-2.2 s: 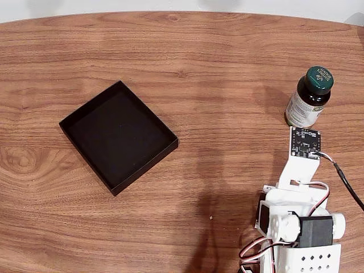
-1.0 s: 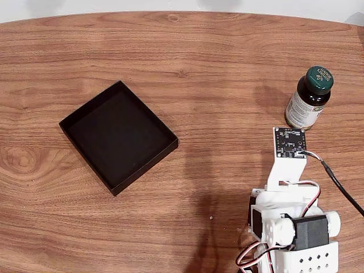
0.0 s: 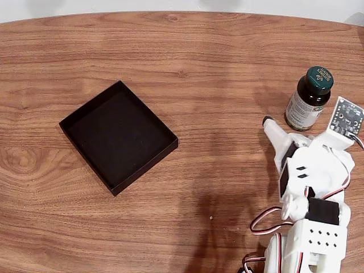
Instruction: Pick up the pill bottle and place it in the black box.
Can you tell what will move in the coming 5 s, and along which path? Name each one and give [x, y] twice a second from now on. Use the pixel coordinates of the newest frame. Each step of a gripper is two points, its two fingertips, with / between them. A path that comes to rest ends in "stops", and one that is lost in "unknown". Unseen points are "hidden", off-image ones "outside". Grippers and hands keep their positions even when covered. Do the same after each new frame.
green-capped pill bottle: [308, 99] [308, 99] [308, 99] [308, 99] [308, 98] [307, 97] [308, 91] [305, 85] [301, 79] [277, 78] [218, 90]
gripper: outside/[337, 19] outside/[344, 21] outside/[336, 26] outside/[331, 25] outside/[339, 18] outside/[326, 23] outside/[324, 30] outside/[338, 38] outside/[336, 40] [353, 52]/[313, 35] [308, 70]/[255, 64]

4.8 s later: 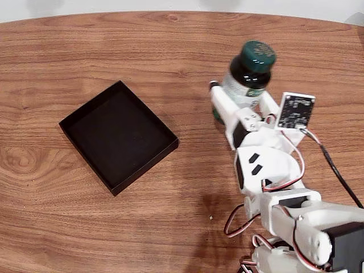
green-capped pill bottle: [243, 83] [180, 100] [134, 109] [114, 103] [117, 99] [121, 99] [119, 97] [113, 100] stops
gripper: [331, 70]/[281, 57] [268, 70]/[213, 74] [213, 77]/[161, 89] [201, 99]/[155, 111] [206, 113]/[163, 122] [205, 117]/[165, 125] [206, 122]/[166, 130] [202, 118]/[147, 131] [195, 99]/[132, 117] [194, 47]/[137, 63] [231, 37]/[188, 46]

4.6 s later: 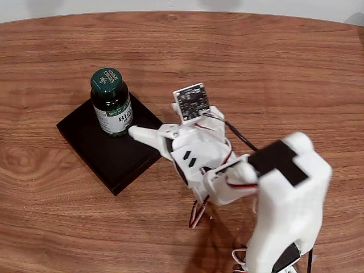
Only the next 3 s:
gripper: [201, 41]/[146, 55] [240, 38]/[198, 46] [284, 20]/[252, 23] [298, 44]/[296, 44] [302, 51]/[302, 51] [306, 48]/[306, 48] [310, 48]/[310, 48]

